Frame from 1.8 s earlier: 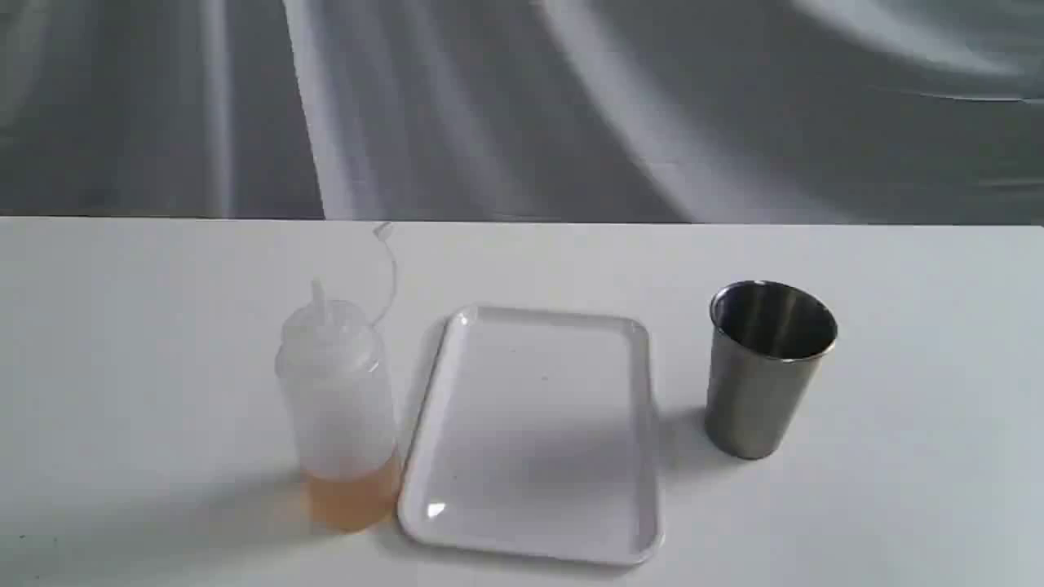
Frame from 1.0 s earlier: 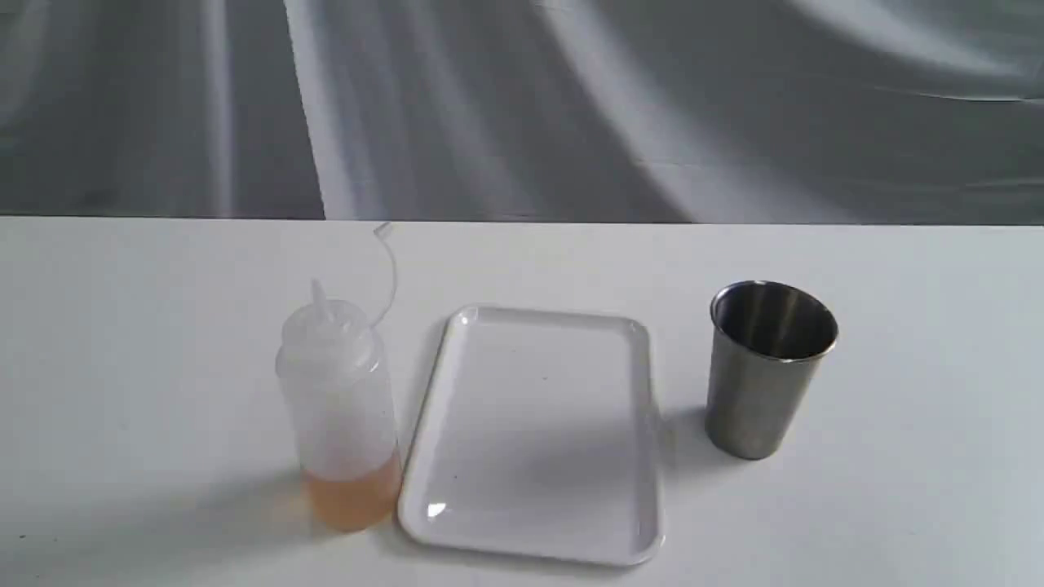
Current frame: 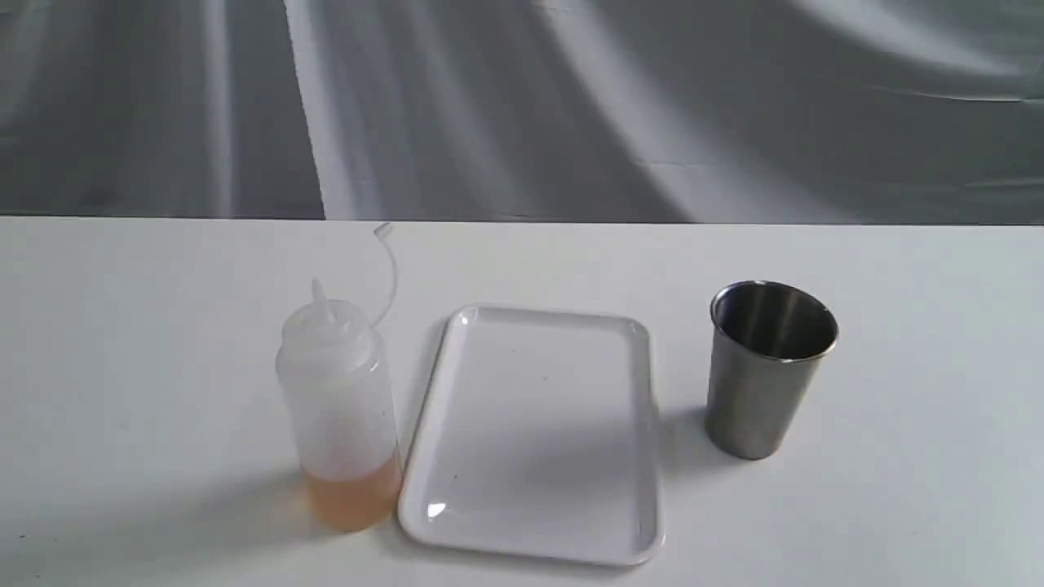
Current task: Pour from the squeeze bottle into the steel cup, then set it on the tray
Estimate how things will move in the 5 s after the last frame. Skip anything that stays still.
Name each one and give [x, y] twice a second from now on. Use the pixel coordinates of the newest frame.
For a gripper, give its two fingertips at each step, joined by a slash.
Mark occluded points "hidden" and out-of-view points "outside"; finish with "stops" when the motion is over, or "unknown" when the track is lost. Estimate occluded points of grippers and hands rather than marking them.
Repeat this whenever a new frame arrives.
robot's right gripper: outside outside outside outside outside outside outside outside outside outside [405, 114]/[405, 114]

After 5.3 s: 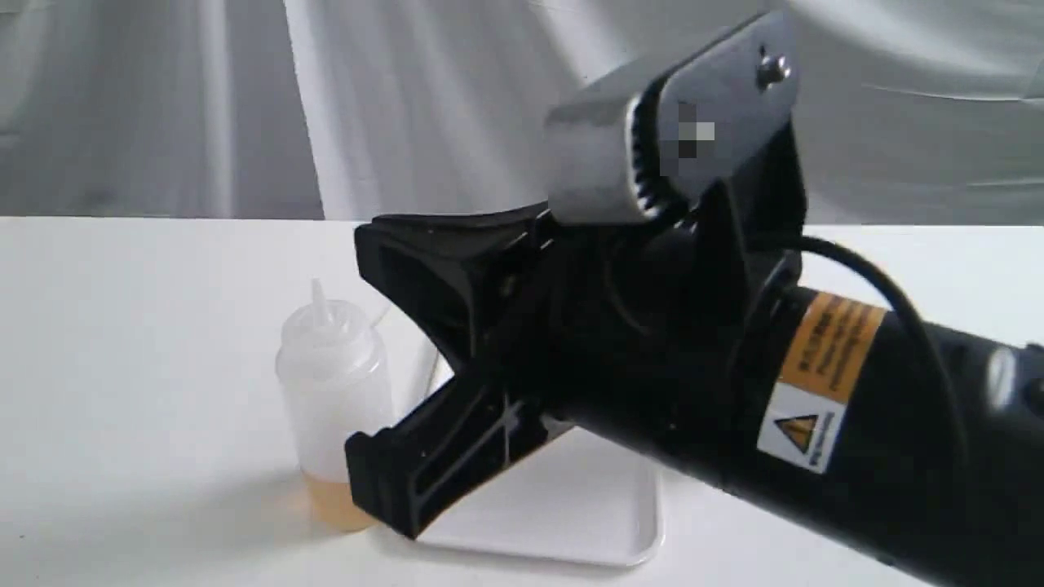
robot's right gripper: [373, 241]/[373, 241] [370, 342]/[370, 342] [401, 369]/[401, 369] [405, 385]/[405, 385] [417, 457]/[418, 457] [346, 498]/[479, 404] [320, 478]/[458, 376] [312, 451]/[447, 354] [273, 447]/[404, 355] [286, 440]/[408, 352] [287, 437]/[404, 355]

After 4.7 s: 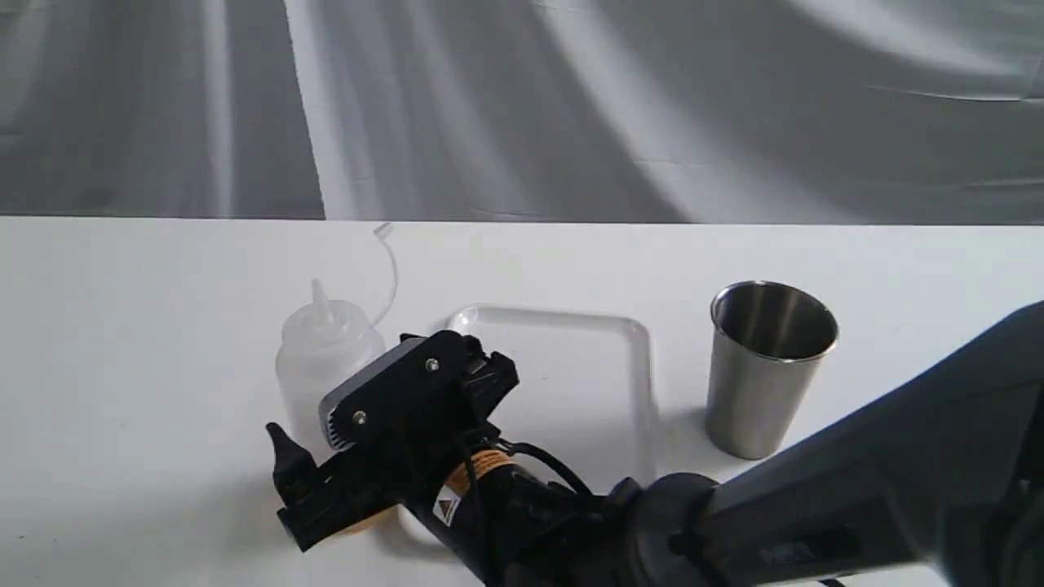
translucent squeeze bottle with amber liquid: [339, 414] [339, 414] [339, 414] [340, 414] [325, 359] [355, 205] [553, 75] [698, 24] [656, 0] [594, 7] [754, 54]
robot's right gripper: [282, 433]/[403, 348] [287, 440]/[402, 359] [277, 463]/[386, 374] [294, 452]/[369, 390] [290, 441]/[366, 379] [267, 222]/[373, 163] [506, 94]/[641, 54] outside outside outside [658, 81]/[764, 10]

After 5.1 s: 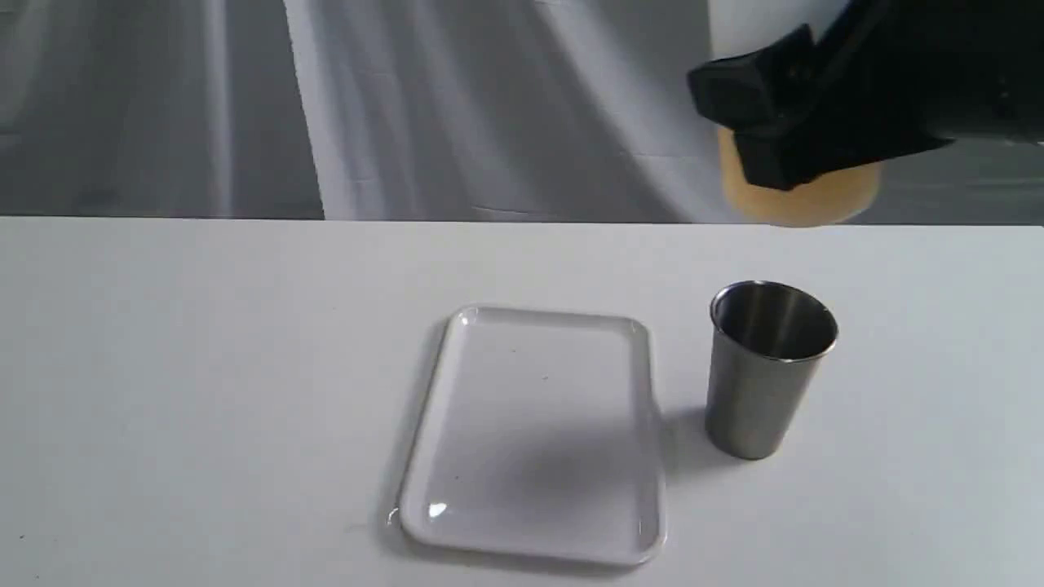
translucent squeeze bottle with amber liquid: [798, 65] [878, 84] [958, 103] [962, 123] [961, 173] [962, 225] [960, 243] [964, 246] [958, 248] [949, 246] [938, 252]
robot's right gripper: [711, 81]/[818, 15] [840, 142]/[937, 61] [958, 166]/outside [976, 177]/[1041, 76] [1013, 230]/outside [1039, 275]/[1042, 173] outside/[1034, 173] outside/[1036, 170] outside/[1025, 173] outside/[1014, 172] [1008, 275]/[1006, 177]

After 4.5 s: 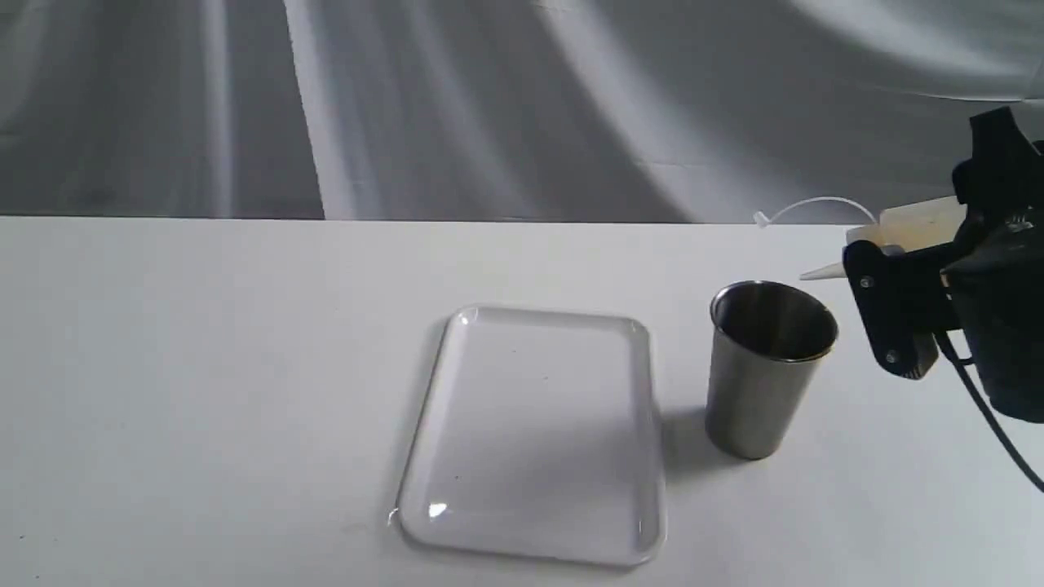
translucent squeeze bottle with amber liquid: [949, 246] [938, 252] [927, 257] [913, 226] [886, 143] [823, 88] [780, 55] [773, 98] [625, 197] [567, 265] [569, 288]
robot's right gripper: outside/[1014, 172] [1008, 275]/[1006, 177] [954, 311]/[998, 221] [898, 253]/[999, 197] [810, 182]/[915, 132] [717, 97]/[817, 55] [699, 1]/outside [676, 105]/[772, 59] [523, 243]/[613, 181] [504, 305]/[586, 259] [500, 322]/[576, 282]

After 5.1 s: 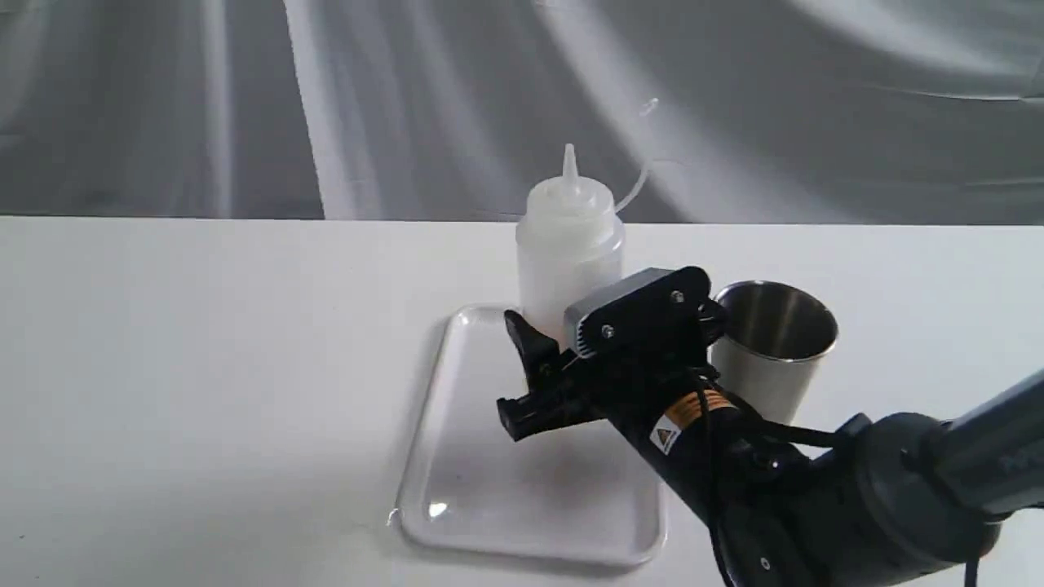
translucent squeeze bottle with amber liquid: [571, 290] [560, 309] [550, 328] [542, 340] [539, 342] [542, 344] [543, 344] [542, 344] [532, 354] stops
robot's right gripper: [514, 320]/[591, 284] [505, 314]/[581, 282] [495, 359]/[566, 325] [491, 364]/[562, 330] [487, 360]/[558, 327] [491, 362]/[562, 331] [491, 362]/[562, 331] [490, 363]/[560, 332] [472, 366]/[556, 324] [467, 370]/[560, 325] [460, 373]/[566, 323]

